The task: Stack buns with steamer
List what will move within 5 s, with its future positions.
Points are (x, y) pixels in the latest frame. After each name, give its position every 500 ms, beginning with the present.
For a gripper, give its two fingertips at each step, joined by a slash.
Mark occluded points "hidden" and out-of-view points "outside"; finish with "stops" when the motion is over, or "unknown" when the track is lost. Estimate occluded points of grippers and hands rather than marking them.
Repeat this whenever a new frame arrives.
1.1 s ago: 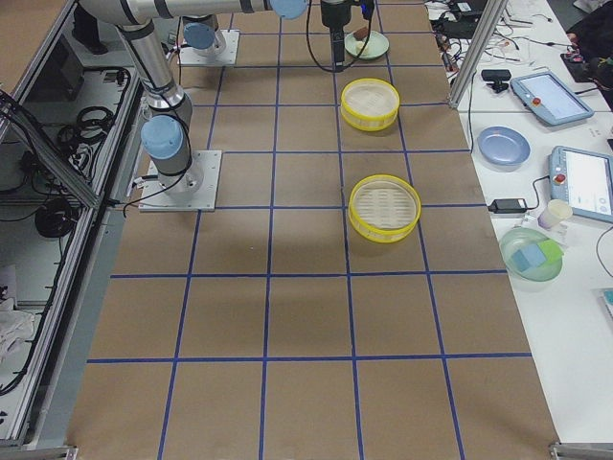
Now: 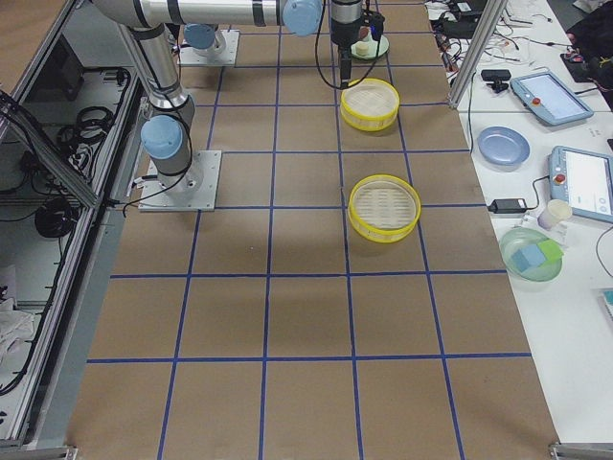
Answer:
yellow steamer basket: (384, 208) (384, 208) (384, 208) (384, 208) (384, 208) (383, 207) (383, 198) (384, 173) (383, 145) (377, 113) (374, 98)
white bun: (362, 47) (362, 47) (363, 46) (368, 42) (374, 37) (379, 41) (383, 54) hidden hidden hidden hidden
left gripper: (345, 89)/(345, 82) (368, 152)/(369, 145) (389, 210)/(391, 202) (388, 221)/(391, 214) (388, 233)/(391, 226) (389, 238)/(391, 232) (389, 225)/(391, 221) (387, 197)/(388, 192) (383, 167)/(384, 162) (375, 133)/(376, 129) (366, 115)/(367, 111)
right gripper: outside outside (359, 38)/(363, 35) (364, 37)/(367, 33) (370, 36)/(372, 31) (376, 42)/(378, 36) (379, 57)/(381, 51) (373, 69)/(379, 66) (371, 66)/(378, 64) (374, 41)/(379, 39) outside

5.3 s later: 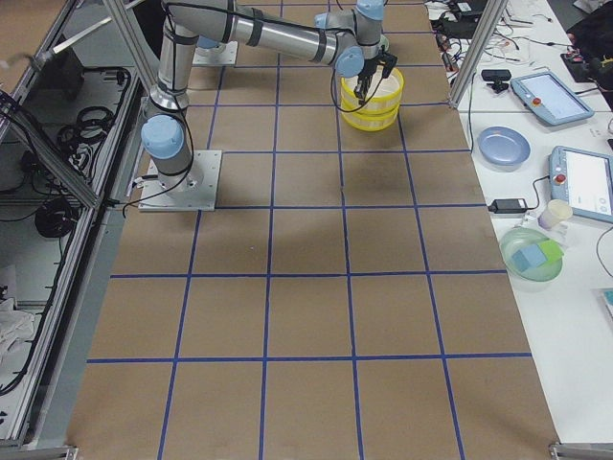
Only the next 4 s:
left gripper: (360, 104)/(362, 101) (360, 105)/(362, 102) (360, 107)/(362, 103) (361, 109)/(363, 103) (363, 111)/(365, 103) (358, 100)/(359, 91) (350, 82)/(350, 74) (344, 69)/(344, 62) (341, 62)/(341, 56)
right gripper: outside outside (370, 43)/(378, 42) (372, 56)/(380, 54) (374, 68)/(382, 67) (373, 67)/(384, 65) (371, 58)/(385, 56) (370, 54)/(386, 51) outside

